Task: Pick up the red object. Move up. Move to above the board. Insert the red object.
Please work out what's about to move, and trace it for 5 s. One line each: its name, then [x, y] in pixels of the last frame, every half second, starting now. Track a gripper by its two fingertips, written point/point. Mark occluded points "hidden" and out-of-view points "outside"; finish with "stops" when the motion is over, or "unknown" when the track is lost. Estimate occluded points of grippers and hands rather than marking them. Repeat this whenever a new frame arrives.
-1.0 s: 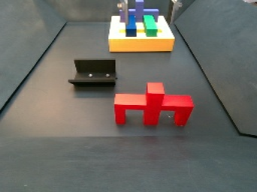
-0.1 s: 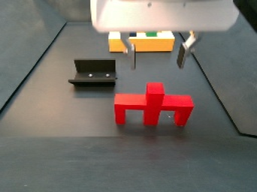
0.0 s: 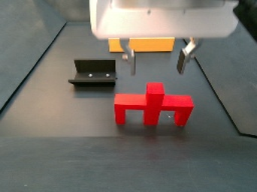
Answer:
red three-legged block: [153, 104] [153, 104] [153, 104] [153, 104] [153, 104] [155, 104] [158, 104] [160, 104] [159, 103] [175, 55] [185, 20]
gripper: [133, 70]/[177, 69] [134, 85]/[178, 84] [133, 91]/[174, 91] [135, 95]/[176, 96] [135, 95]/[176, 96] [146, 95]/[165, 95] [149, 97]/[168, 97] [150, 95]/[168, 96] [149, 91]/[169, 92] [160, 44]/[185, 44] outside

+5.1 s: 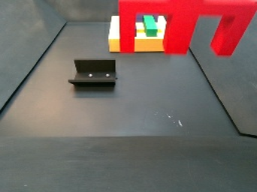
red three-legged block: [186, 13] [169, 0] [157, 0] hidden hidden [143, 0] [143, 2] [143, 5] [141, 7] [142, 12] [142, 15]
gripper: outside outside outside outside outside outside outside outside outside [136, 3]/[147, 2] [136, 7]/[147, 6]

